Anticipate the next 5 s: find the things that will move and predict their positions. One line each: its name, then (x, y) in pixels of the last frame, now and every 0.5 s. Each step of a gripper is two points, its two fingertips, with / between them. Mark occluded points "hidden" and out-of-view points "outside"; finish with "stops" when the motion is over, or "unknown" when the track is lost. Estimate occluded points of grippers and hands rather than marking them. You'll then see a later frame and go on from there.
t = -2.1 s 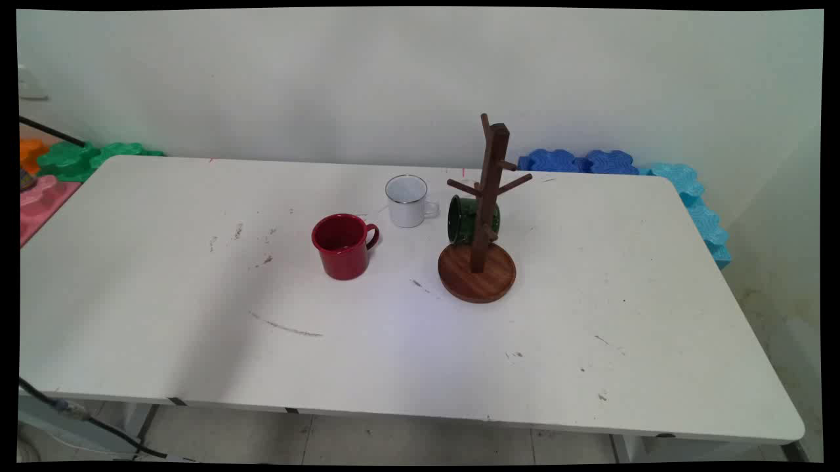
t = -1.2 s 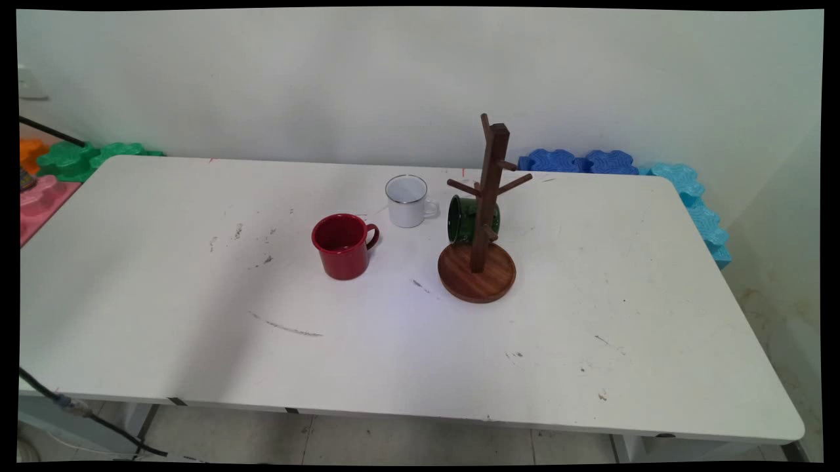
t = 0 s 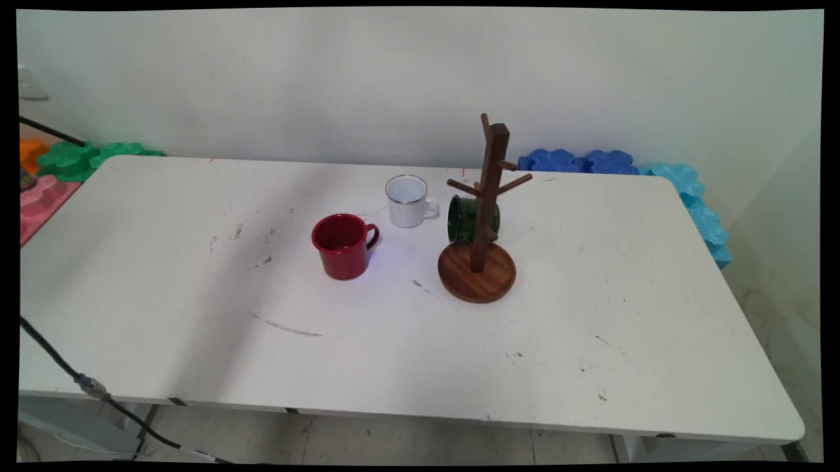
black robot gripper: outside outside (458, 18)/(440, 0) (435, 59)/(419, 30) (420, 98)/(406, 67) (414, 132)/(402, 100) (419, 163)/(409, 128) (431, 185)/(423, 148) (444, 198)/(438, 159) (455, 207)/(451, 167) (462, 212)/(459, 171)

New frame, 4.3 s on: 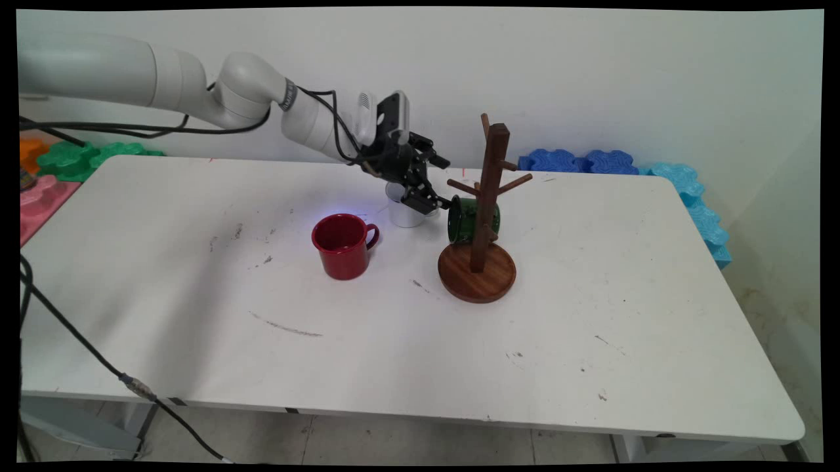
green mug: (474, 220) (474, 220) (474, 220) (474, 220) (478, 219) (483, 213) (482, 211) (480, 206) (477, 196) (474, 181) (465, 163)
black robot gripper: (453, 206)/(448, 165) (460, 210)/(457, 169) (467, 215)/(465, 173) (474, 219)/(474, 177) (478, 214)/(479, 184) (479, 203)/(480, 193) (477, 199)/(478, 194) (474, 193)/(476, 188) (472, 183)/(473, 177) (469, 169)/(470, 164) (459, 152)/(461, 146)

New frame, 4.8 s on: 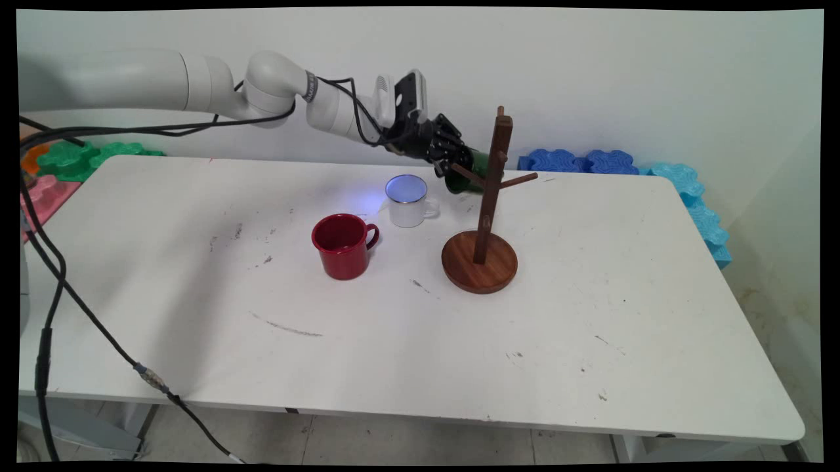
green mug: (471, 170) (455, 153) (440, 136) (424, 121) (409, 139) (394, 157) (381, 179) (381, 220) (380, 258) (377, 283) (374, 297)
black robot gripper: (466, 159)/(467, 153) (449, 141)/(451, 136) (432, 124)/(434, 119) (415, 109)/(418, 103) (400, 125)/(403, 120) (386, 142)/(389, 136) (373, 162)/(377, 156) (372, 202)/(376, 197) (371, 240)/(374, 234) (366, 264)/(370, 258) (364, 277)/(367, 272)

